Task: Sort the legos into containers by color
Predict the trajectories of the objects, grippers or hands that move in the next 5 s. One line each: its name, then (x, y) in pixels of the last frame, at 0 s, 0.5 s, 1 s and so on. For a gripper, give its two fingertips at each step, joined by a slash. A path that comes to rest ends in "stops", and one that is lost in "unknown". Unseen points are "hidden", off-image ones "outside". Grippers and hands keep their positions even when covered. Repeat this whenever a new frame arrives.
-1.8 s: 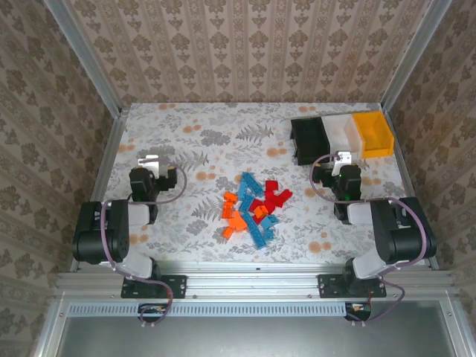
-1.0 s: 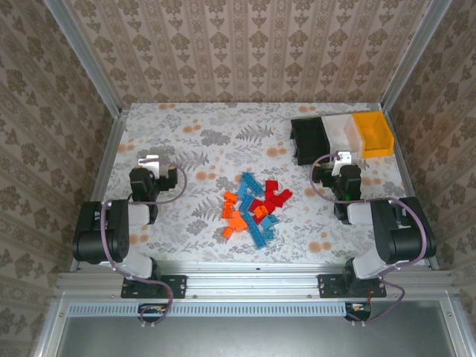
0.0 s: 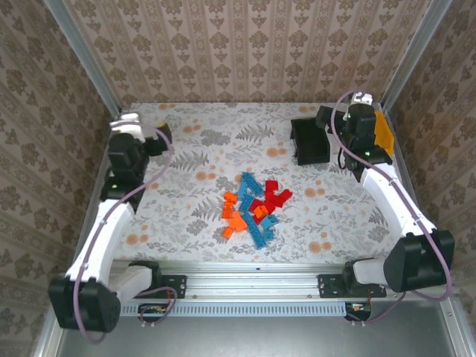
black, white and yellow joined bins: (342, 137) (342, 137) (311, 143) (293, 147) (291, 147) (277, 147) (261, 147) (255, 147) stops
robot's left gripper: (132, 131)/(162, 126) (149, 176)/(167, 162) (179, 170)/(197, 160) (222, 148)/(237, 143) (238, 152)/(249, 151) (234, 150)/(237, 150) (206, 154)/(210, 154) (189, 155)/(210, 153) (174, 181)/(196, 177) (177, 181)/(198, 176) (178, 181)/(199, 176)
robot's right gripper: (325, 110)/(352, 117) (290, 140)/(309, 144) (245, 148)/(262, 147) (292, 125)/(309, 130) (307, 151)/(323, 156) (292, 162)/(308, 165) (266, 200)/(283, 197) (261, 235)/(276, 230) (249, 236)/(262, 227) (251, 240)/(262, 232) (253, 235)/(259, 230)

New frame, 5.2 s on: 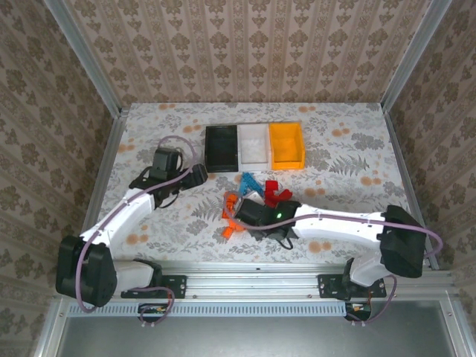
small blue lego brick: hidden (276, 234) (276, 234) (276, 234) (276, 234) hidden hidden hidden hidden hidden (283, 156)
robot's left gripper: (183, 180)/(203, 174) (200, 190)/(218, 182) (203, 191)/(221, 183) (200, 192)/(218, 182) (197, 212)/(213, 201) (197, 213)/(214, 201) (197, 206)/(215, 194) (207, 184)/(221, 170) (207, 183)/(221, 170) (214, 200)/(231, 196) (219, 207)/(234, 207)
robot's right gripper: (256, 224)/(263, 219) (284, 142)/(292, 141) (277, 139)/(290, 137) (262, 181)/(279, 176) (269, 222)/(289, 217) (269, 233)/(278, 232) (285, 214)/(294, 213) (282, 154)/(290, 155) (280, 146)/(290, 146) (281, 150)/(292, 150) (285, 173)/(295, 173)

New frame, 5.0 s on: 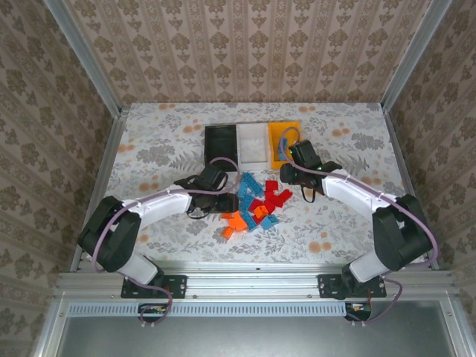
orange rectangular lego brick: (228, 210) (228, 210) (223, 210) (216, 205) (218, 185) (221, 164) (222, 156) stops
robot's left gripper: (219, 207)/(234, 207) (220, 207)/(233, 207) (221, 206)/(228, 206) (213, 199)/(221, 200) (221, 140)/(228, 140) (216, 148)/(231, 147) (213, 172)/(232, 170) (219, 196)/(237, 200) (223, 193)/(240, 198) (223, 195)/(239, 200) (216, 187)/(233, 190)
robot's right gripper: (285, 173)/(295, 173) (285, 171)/(296, 171) (287, 172)/(298, 172) (286, 172)/(297, 172) (288, 179)/(299, 179) (295, 183)/(306, 184) (292, 187)/(304, 187) (291, 188)/(303, 189) stops

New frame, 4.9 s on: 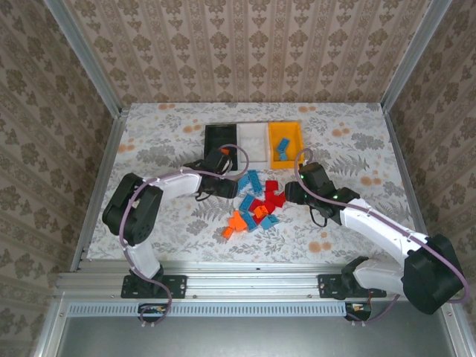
red lego brick: (286, 195) (286, 195) (286, 195) (286, 195) (286, 195) (286, 195) hidden (285, 196) (285, 196) (289, 199) (292, 202)
robot's left gripper: (215, 188)/(232, 191) (217, 186)/(230, 189) (214, 180)/(227, 183) (213, 133)/(227, 134) (216, 142)/(232, 143) (201, 153)/(222, 152) (195, 190)/(215, 188) (197, 187)/(217, 185) (198, 187)/(218, 185) (199, 188)/(219, 186) (202, 189)/(222, 187)
robot's right gripper: (289, 189)/(302, 190) (288, 189)/(301, 190) (288, 189)/(301, 190) (289, 190)/(303, 191) (290, 190)/(304, 191) (282, 199)/(295, 199) (272, 195)/(286, 193) (289, 196)/(303, 194) (280, 190)/(296, 191) (288, 192)/(303, 194) (294, 197)/(310, 199)

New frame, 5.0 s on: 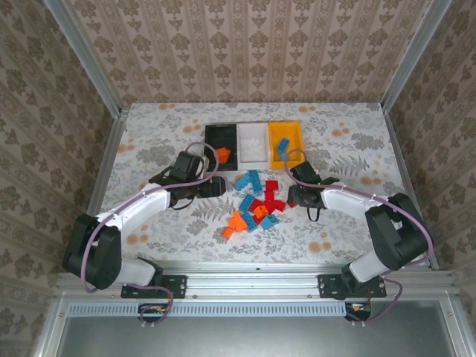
red lego brick: (292, 202) (292, 202) hidden hidden hidden hidden (251, 153) stops
robot's left gripper: (202, 189)/(222, 187) (204, 189)/(223, 188) (204, 189)/(223, 188) (204, 188)/(224, 187) (203, 189)/(223, 187) (189, 209)/(207, 201) (187, 207)/(205, 198) (197, 210)/(215, 202) (206, 210)/(224, 203) stops
robot's right gripper: (294, 197)/(310, 199) (288, 194)/(305, 197) (296, 204)/(313, 206) (294, 203)/(308, 204) (295, 197)/(302, 197) (251, 146)/(258, 146) (244, 144)/(256, 142) (263, 168)/(275, 167) (267, 188)/(281, 187) (277, 184)/(292, 184) (273, 182)/(289, 182)

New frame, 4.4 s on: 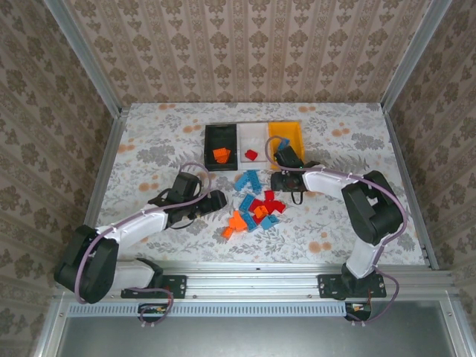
robot's left gripper: (206, 208)/(223, 201) (207, 209)/(225, 202) (206, 209)/(225, 202) (204, 208)/(222, 201) (191, 194)/(207, 180) (191, 191)/(206, 178) (219, 210)/(236, 203) (230, 206)/(247, 201) (227, 205)/(246, 201) (228, 201)/(247, 197) (205, 198)/(224, 189)
robot's right gripper: (276, 184)/(290, 184) (273, 182)/(290, 182) (277, 180)/(288, 180) (271, 179)/(283, 178) (248, 149)/(259, 148) (243, 148)/(258, 147) (273, 190)/(286, 187) (282, 214)/(294, 212) (276, 210)/(288, 207) (280, 205)/(286, 203) (272, 182)/(279, 181)

